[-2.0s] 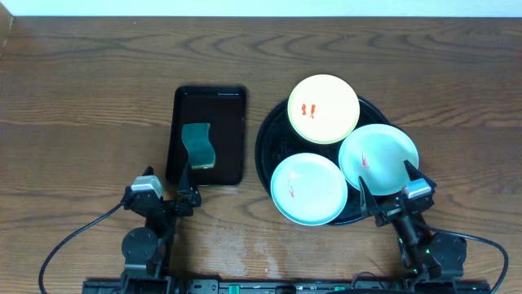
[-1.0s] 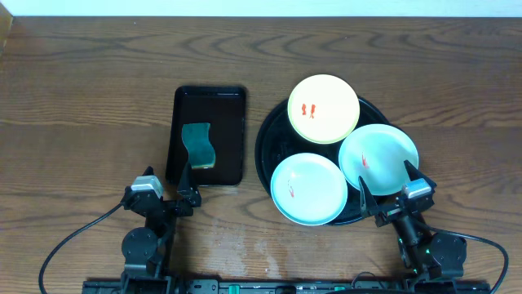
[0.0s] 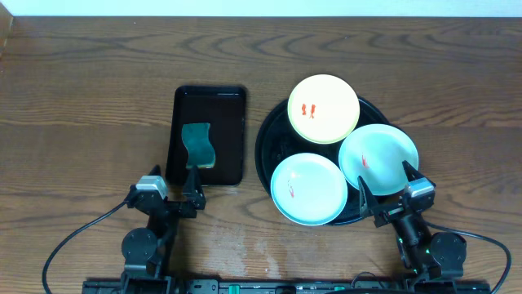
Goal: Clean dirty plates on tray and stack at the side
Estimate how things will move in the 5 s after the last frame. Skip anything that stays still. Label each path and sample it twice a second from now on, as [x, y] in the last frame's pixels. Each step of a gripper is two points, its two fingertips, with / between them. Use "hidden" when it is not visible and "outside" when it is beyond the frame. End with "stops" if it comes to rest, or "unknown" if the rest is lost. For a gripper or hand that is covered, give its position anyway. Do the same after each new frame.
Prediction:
light blue plate: [309, 189] [309, 189] [309, 189] [309, 189] [309, 189] [306, 177] [310, 172] stops
light blue plate: [378, 159] [378, 159] [378, 159] [378, 159] [378, 159] [380, 157] [384, 150] [387, 147] stops
robot's left gripper: [162, 163]/[199, 166] [161, 147]/[202, 156] [180, 142]/[218, 142] [213, 162]/[248, 167] [191, 157]/[229, 157] [189, 157]/[227, 156] [178, 153]/[217, 149] [183, 146]/[209, 139] [203, 149]/[205, 149] [189, 140]/[209, 136] [197, 144]/[199, 144]
robot's right gripper: [361, 177]/[402, 164] [368, 173]/[410, 155] [359, 137]/[397, 134] [341, 177]/[360, 179] [340, 190]/[351, 191] [342, 175]/[342, 175] [343, 173]/[349, 174] [338, 172]/[351, 174] stops

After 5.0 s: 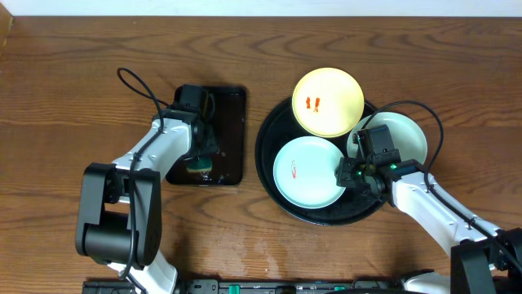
green and yellow sponge: [199, 152] [219, 151] [255, 154] [294, 160] [300, 165] [286, 158] [311, 165] [300, 162] [280, 155] [238, 140] [210, 146]
robot's left gripper: [197, 144]/[199, 144] [216, 142]/[219, 141] [261, 148]/[264, 148] [308, 161]/[310, 161] [284, 163]/[286, 163] [288, 153]/[290, 153] [322, 164]/[324, 164] [290, 170]/[293, 170] [272, 156]/[274, 156] [244, 123]/[246, 123] [197, 138]/[209, 136]
robot's right gripper: [337, 172]/[352, 175] [340, 172]/[348, 173] [343, 172]/[343, 172] [343, 171]/[343, 171] [343, 172]/[343, 172] [340, 174]/[340, 174] stops

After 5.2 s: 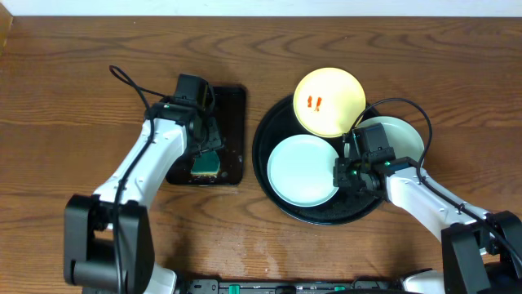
light blue plate: [303, 170] [303, 165] [276, 113] [222, 104] [213, 105] [205, 106] [206, 106] [211, 102] [228, 103] [304, 112] [454, 120]
robot's left gripper: [196, 140]/[218, 135] [182, 127]/[218, 122] stops
robot's right gripper: [339, 172]/[339, 172] [343, 158]/[343, 158] [310, 96]/[310, 96] [252, 85]/[252, 85] [233, 90]/[233, 90] [235, 88]/[235, 88] [236, 88]/[236, 88] [245, 85]/[245, 85] [256, 91]/[256, 91] [356, 107]/[356, 107] [513, 148]/[513, 148]

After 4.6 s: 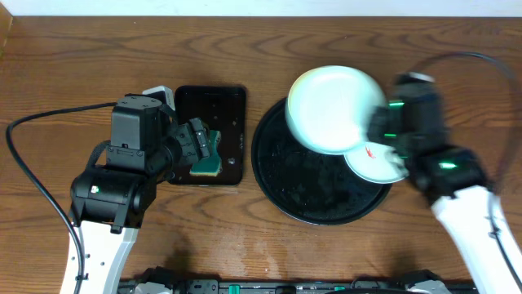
light blue plate: [335, 109] [484, 123] [471, 155] [474, 148] stops
light blue plate: [383, 147] [383, 147] [383, 147] [383, 147] [383, 147] [384, 145] [382, 148] [374, 152] [345, 162] [322, 170] [315, 174]
robot's right gripper: [393, 114]/[393, 114] outside [508, 163]/[516, 177] [442, 131]/[458, 145] [422, 145]/[429, 148] [421, 150]/[421, 150] [412, 135]/[430, 140] [418, 153]/[418, 153] [390, 161]/[390, 161] [351, 172]/[351, 172] [343, 174]/[353, 173]

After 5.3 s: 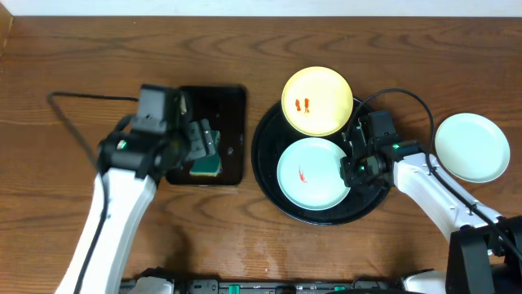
green and yellow sponge: [206, 154] [207, 153] [207, 153] [207, 153] [209, 153] [210, 152] [266, 154] [301, 164] [300, 172] [295, 173] [314, 182]
robot's left gripper: [182, 138]/[216, 132] [195, 159]/[212, 156] [201, 157]/[209, 155] [188, 134]/[208, 131] [205, 144]/[206, 143] [211, 138]/[213, 138] [270, 142]/[272, 142] [315, 166]/[317, 166] [281, 166]/[283, 166] [297, 160]/[299, 159] [327, 173]/[328, 173]

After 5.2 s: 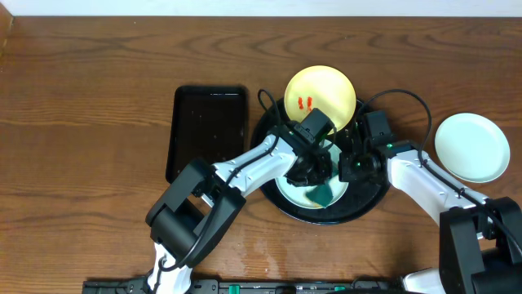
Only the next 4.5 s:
green and yellow sponge: [321, 185] [294, 173] [262, 149] [230, 149] [205, 148] stops
light blue plate: [312, 173] [310, 172] [308, 171] [308, 171] [308, 171] [317, 163] [334, 150] [333, 146] [327, 145] [322, 145]
robot's left gripper: [322, 182]/[323, 182] [277, 161]/[279, 161] [261, 136]/[262, 136] [195, 133]/[197, 133] [195, 134]/[217, 129] [181, 142]/[216, 134] stops
robot's right gripper: [346, 171]/[346, 171] [345, 172]/[345, 172] [344, 171]/[344, 171] [345, 171]/[345, 171] [344, 171]/[347, 171] [352, 158]/[352, 158] [378, 141]/[378, 141] [359, 142]/[359, 142] [349, 147]/[349, 147] [351, 146]/[351, 146]

